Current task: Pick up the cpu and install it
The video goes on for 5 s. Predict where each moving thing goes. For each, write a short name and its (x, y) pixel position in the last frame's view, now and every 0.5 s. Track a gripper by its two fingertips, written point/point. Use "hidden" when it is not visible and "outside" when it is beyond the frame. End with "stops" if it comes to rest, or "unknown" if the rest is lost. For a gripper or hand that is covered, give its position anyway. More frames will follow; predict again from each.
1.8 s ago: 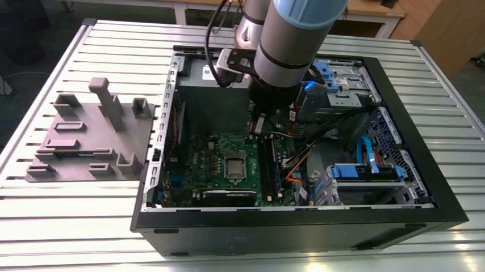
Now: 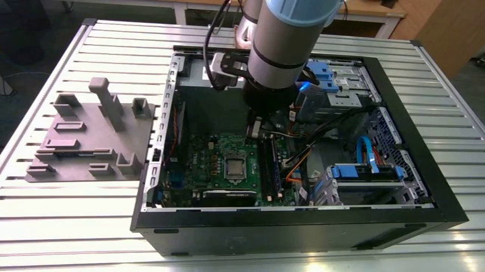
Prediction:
gripper: (251, 135)/(251, 135) (251, 137)/(251, 137) (251, 138)/(251, 138) (251, 138)/(251, 138) (252, 138)/(252, 138) (251, 138)/(251, 138) (251, 140)/(251, 140) (251, 142)/(251, 143) stops

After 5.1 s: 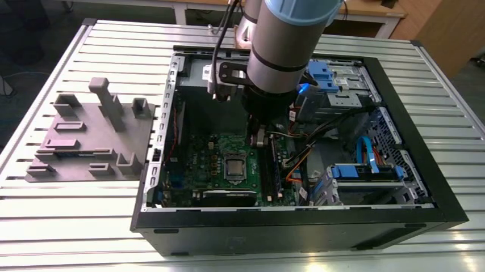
gripper: (251, 145)/(251, 146) (251, 148)/(251, 148) (252, 152)/(252, 152) (252, 155)/(252, 155) (252, 158)/(252, 159) (252, 160)/(252, 160) (252, 161)/(252, 162) (252, 163)/(252, 163) (252, 165)/(252, 166) (252, 167)/(252, 168) (252, 169)/(252, 170)

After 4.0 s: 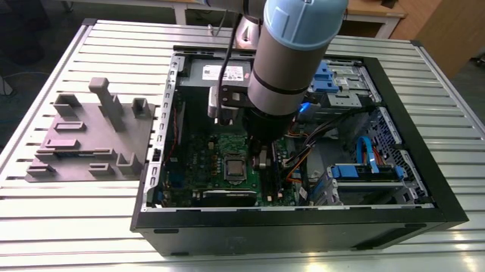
gripper: (252, 165)/(252, 166) (252, 167)/(252, 168) (252, 169)/(252, 170) (252, 170)/(252, 170) (252, 170)/(252, 170) (252, 171)/(252, 171) (251, 172)/(251, 173) (252, 175)/(252, 176) stops

